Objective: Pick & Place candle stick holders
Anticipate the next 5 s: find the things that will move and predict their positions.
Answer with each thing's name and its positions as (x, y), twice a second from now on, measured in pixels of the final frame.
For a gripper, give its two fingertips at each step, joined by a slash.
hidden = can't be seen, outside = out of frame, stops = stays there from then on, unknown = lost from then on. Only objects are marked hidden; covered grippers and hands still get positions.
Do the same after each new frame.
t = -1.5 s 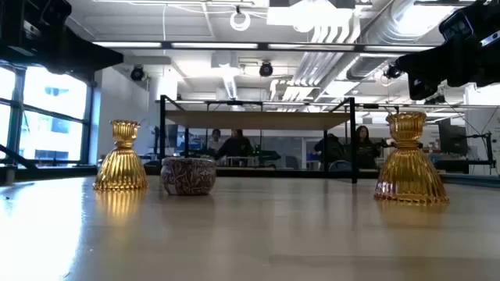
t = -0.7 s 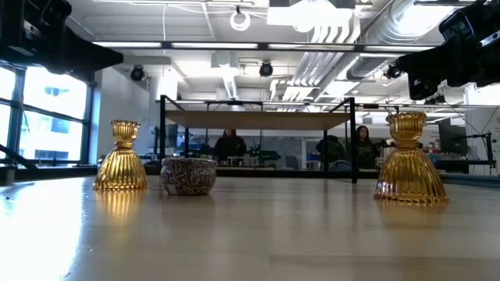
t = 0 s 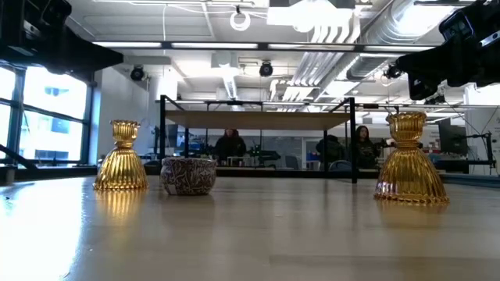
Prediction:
robot's right gripper: (397, 61)/(397, 62) (397, 62)/(397, 62) (397, 57)/(396, 57) (397, 42)/(395, 45) (391, 33)/(383, 49) outside/(385, 6) outside/(404, 2) outside outside (380, 30)/(395, 31) (378, 59)/(393, 57)

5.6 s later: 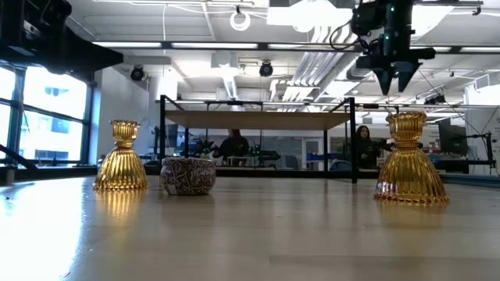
robot's right gripper: (383, 96)/(397, 93) (386, 113)/(402, 110) (366, 115)/(384, 117) (354, 112)/(370, 115) (346, 105)/(362, 110) (331, 102)/(345, 109) (326, 100)/(339, 109) (338, 101)/(350, 109) (362, 115)/(370, 121) (369, 134)/(376, 139) (384, 131)/(393, 135)

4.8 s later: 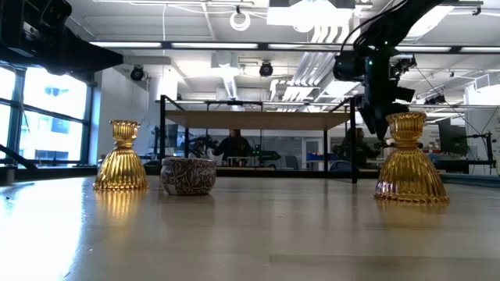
robot's right gripper: (374, 133)/(381, 138) (392, 130)/(402, 133) (394, 131)/(405, 133) (395, 142)/(405, 144) (398, 143)/(409, 145) (402, 154)/(413, 156) (398, 154)/(408, 157) (408, 154)/(418, 157) (411, 154)/(418, 156) (404, 141)/(412, 143) (401, 103)/(409, 103)

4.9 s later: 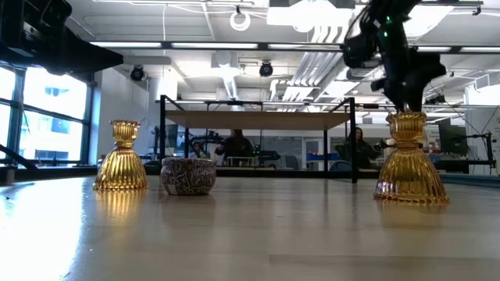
gold ribbed glass candlestick holder: (408, 123) (368, 90) (343, 76) (322, 79) (313, 89) (307, 101) stops
robot's right gripper: (409, 112)/(418, 112) (368, 76)/(375, 77) (347, 65)/(353, 67) (326, 71)/(333, 73) (312, 79)/(318, 82) (310, 93)/(317, 94) (310, 96)/(317, 97) (309, 95)/(319, 97) (310, 92)/(320, 95) (314, 75)/(325, 79) (315, 36)/(332, 40)

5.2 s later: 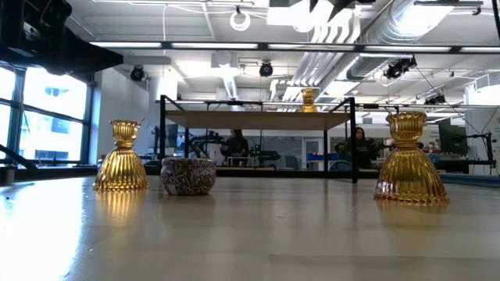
robot's left gripper: (123, 58)/(123, 58) (123, 58)/(123, 58) (123, 55)/(123, 55) (120, 49)/(120, 49) (119, 26)/(118, 24) (119, 25)/(99, 2) (124, 21)/outside (121, 18)/outside (113, 4)/outside outside outside
robot's right gripper: (312, 14)/(327, 23) outside/(325, 3) outside outside outside outside outside outside outside outside outside

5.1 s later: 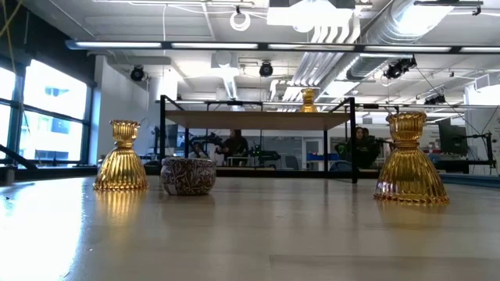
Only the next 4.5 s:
robot's left gripper: outside (110, 18)/(95, 20) (96, 37)/(76, 38) (97, 35)/(80, 36) (92, 38)/(73, 34) (87, 48)/(70, 46) (76, 55)/(57, 48) (72, 57)/(69, 46) (93, 28)/(95, 21) (100, 57)/(103, 56)

